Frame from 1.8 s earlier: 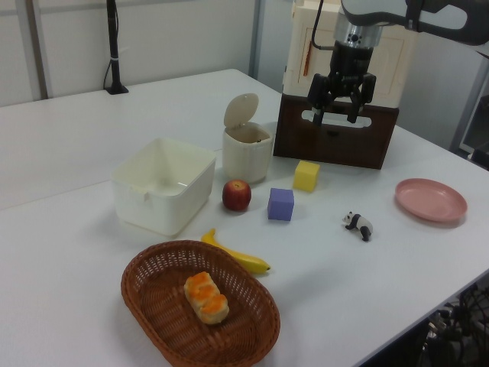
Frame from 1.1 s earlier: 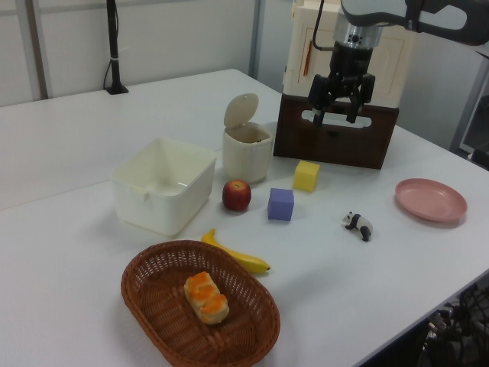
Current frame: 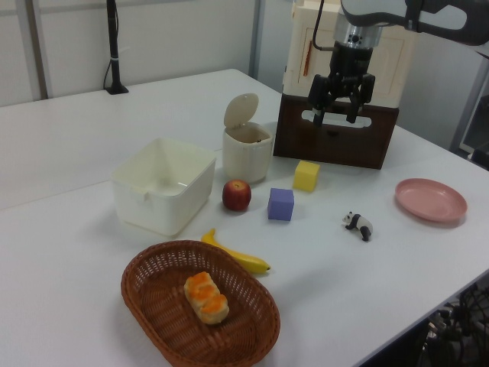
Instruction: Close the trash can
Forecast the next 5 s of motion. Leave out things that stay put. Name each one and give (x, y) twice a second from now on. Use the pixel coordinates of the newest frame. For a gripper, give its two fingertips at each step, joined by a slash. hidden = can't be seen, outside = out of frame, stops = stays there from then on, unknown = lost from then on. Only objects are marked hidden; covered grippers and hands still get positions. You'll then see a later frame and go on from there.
gripper: (349, 121)/(318, 125) (337, 124)/(320, 125) (316, 119)/(315, 119) (289, 95)/(288, 95) (277, 77)/(275, 77) (263, 78)/(263, 78) (260, 73)/(259, 74) (256, 75)/(255, 75) (247, 87)/(246, 87) (242, 88)/(241, 89) (242, 80)/(241, 81)

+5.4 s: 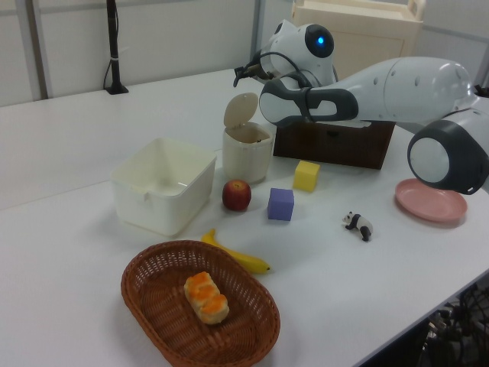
small cream lidded trash can: (247, 142) (247, 142) (247, 142) (247, 142) (247, 142) (248, 144) (248, 148) (248, 152) stops
gripper: (242, 74)/(242, 74) (242, 82)/(241, 82) (241, 84)/(241, 84) (241, 91)/(240, 92) (244, 91)/(243, 91) (245, 97)/(245, 98) (247, 112)/(247, 112) (250, 122)/(250, 122) (255, 131)/(255, 131) stops

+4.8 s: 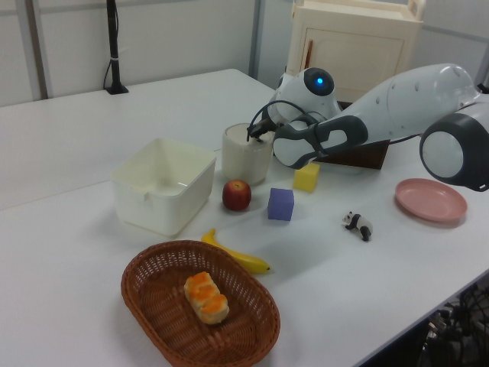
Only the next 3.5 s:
gripper: (256, 134)/(256, 134) (263, 114)/(262, 114) (290, 93)/(289, 93) (312, 124)/(311, 124) (329, 130)/(312, 133) (342, 112)/(315, 115) stops

